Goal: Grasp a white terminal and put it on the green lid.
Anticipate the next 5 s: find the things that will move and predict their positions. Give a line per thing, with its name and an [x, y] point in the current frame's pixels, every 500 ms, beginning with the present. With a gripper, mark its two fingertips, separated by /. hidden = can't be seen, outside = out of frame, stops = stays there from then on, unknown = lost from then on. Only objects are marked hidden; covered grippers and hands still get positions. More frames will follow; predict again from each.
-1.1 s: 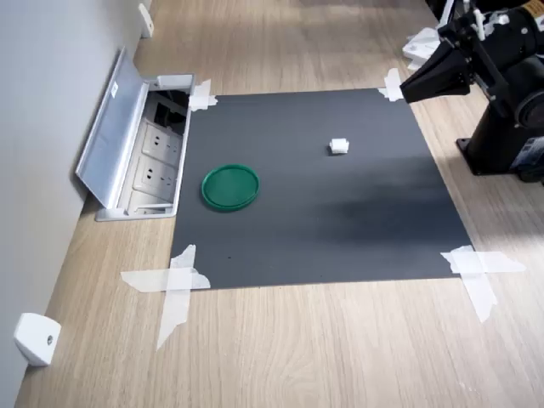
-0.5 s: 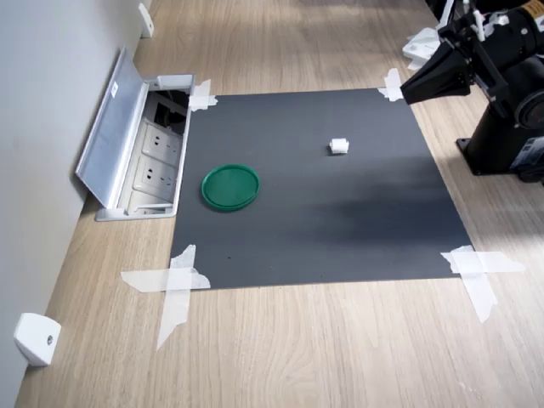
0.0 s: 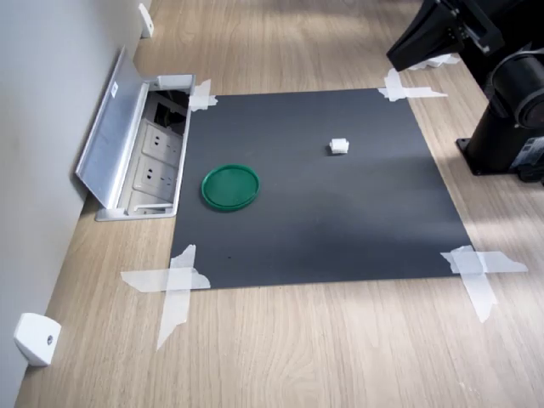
white terminal block: [339, 146] [339, 146] [339, 146] [339, 146] [339, 146] [339, 146] [339, 146] [339, 146] [339, 145] [285, 123] [241, 146]
black robot gripper: [390, 59]/[394, 65] [371, 74]/[387, 87] [350, 74]/[384, 93] [347, 67]/[393, 77] [341, 89]/[385, 91] [322, 127]/[363, 127] [323, 147]/[362, 145] [322, 150]/[356, 149] [326, 148]/[351, 147] [274, 124]/[295, 128] [231, 146]/[252, 152]

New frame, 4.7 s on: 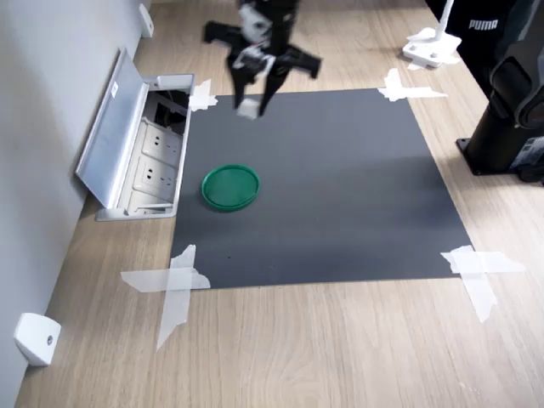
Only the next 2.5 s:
white terminal block: [248, 109] [236, 171] [239, 177] stops
black robot gripper: [237, 109]/[260, 116] [227, 171]/[246, 176] [204, 155]/[238, 169] [190, 146]/[233, 164] outside outside

